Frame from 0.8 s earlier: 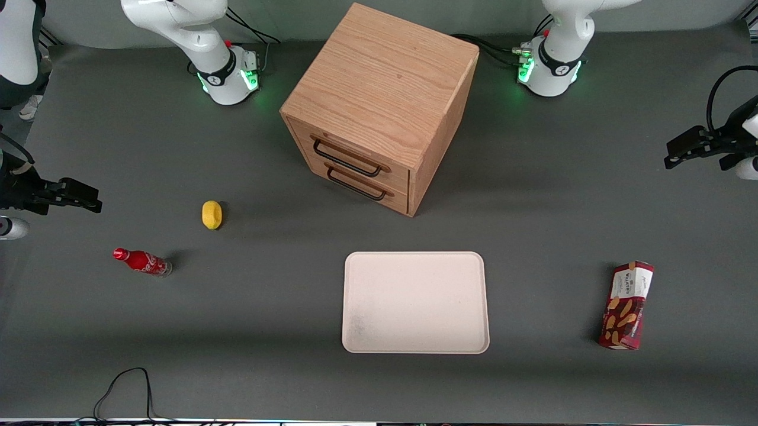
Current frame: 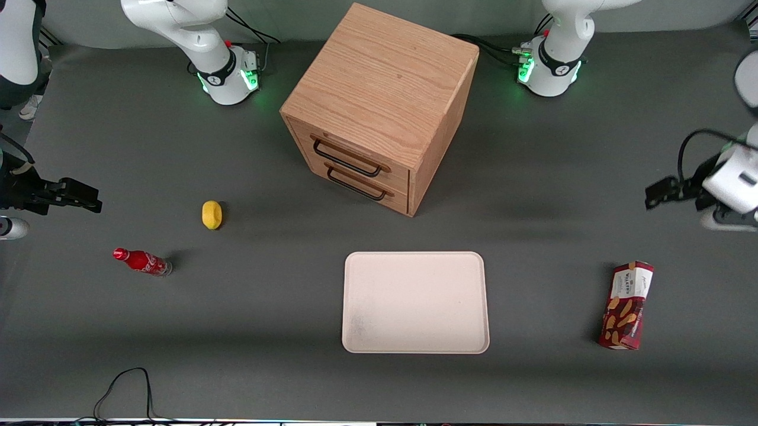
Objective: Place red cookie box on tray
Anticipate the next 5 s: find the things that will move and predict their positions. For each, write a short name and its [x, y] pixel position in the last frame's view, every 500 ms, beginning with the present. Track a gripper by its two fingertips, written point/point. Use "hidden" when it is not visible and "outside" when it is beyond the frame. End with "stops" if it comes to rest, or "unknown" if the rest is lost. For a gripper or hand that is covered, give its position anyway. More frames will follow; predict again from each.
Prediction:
red cookie box: [627, 305] [627, 305] [627, 305] [626, 304] [621, 298] [616, 292] [545, 293] [478, 296] stops
right gripper: [647, 205]/[647, 189] [637, 266]/[637, 255] [627, 298]/[628, 288] [620, 305]/[621, 295] [619, 298]/[619, 288] [617, 291]/[617, 282] [540, 292]/[540, 283] [466, 295]/[466, 287] [482, 291]/[481, 282] [550, 268]/[548, 256] [590, 254]/[586, 241]

